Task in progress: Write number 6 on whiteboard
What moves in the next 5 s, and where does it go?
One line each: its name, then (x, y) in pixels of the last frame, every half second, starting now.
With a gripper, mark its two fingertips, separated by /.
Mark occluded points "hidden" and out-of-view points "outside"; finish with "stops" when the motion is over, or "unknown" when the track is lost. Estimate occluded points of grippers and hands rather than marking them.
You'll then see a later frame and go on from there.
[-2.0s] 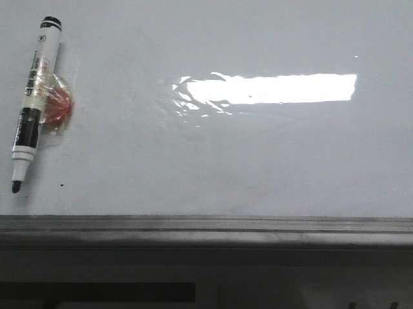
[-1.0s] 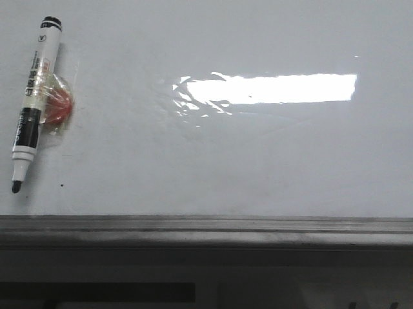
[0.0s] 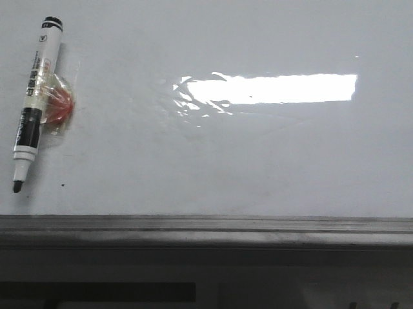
whiteboard marker with taped red magnet: (39, 103) (39, 103) (39, 103) (39, 103) (39, 103) (40, 103) (43, 103) (45, 103) (63, 104) (86, 106) (118, 89)
left gripper: outside outside outside outside outside outside outside (74, 132)/(52, 134) (78, 144)/(60, 142) (83, 159)/(70, 153) (102, 150)/(89, 137)

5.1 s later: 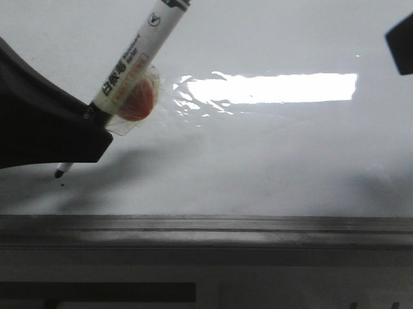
whiteboard marker with taped red magnet: (124, 86) (138, 77) (139, 75) (144, 77) (149, 79) (188, 44) (236, 0) (240, 44) (229, 70) (190, 63) (178, 65)
left gripper: (105, 148)/(92, 134) (120, 142)/(105, 126) (123, 139)/(107, 124) (124, 124)/(101, 93) (124, 109)/(95, 62) (80, 61)/(55, 31) (25, 5)/(6, 0) (25, 4)/(6, 0) (27, 4)/(7, 0) (30, 6)/(10, 0) (130, 99)/(95, 63)
right gripper: (393, 55)/(412, 63) (216, 27)/(263, 39) (112, 36)/(179, 50) (127, 36)/(179, 48) (141, 36)/(178, 46) outside outside outside (230, 26)/(254, 35) (188, 17)/(216, 26) (175, 11)/(207, 19)

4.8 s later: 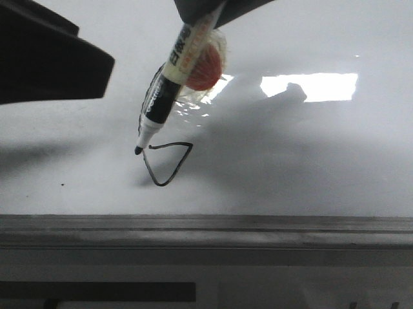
whiteboard marker with taped red magnet: (182, 63) (172, 69) (175, 69) (176, 67) (125, 59) (70, 88) (56, 95) (50, 93) stops
left gripper: (108, 79)/(74, 44) (162, 131)/(125, 91) (166, 138)/(148, 122) (167, 136)/(149, 121) (125, 118)/(108, 111) (75, 138)/(56, 139) (65, 138)/(42, 143) (71, 124)/(39, 135) (28, 36)/(0, 55) outside outside
right gripper: (181, 10)/(211, 17) (166, 14)/(202, 22) (168, 14)/(205, 20) (168, 12)/(204, 18) outside outside outside outside outside outside outside

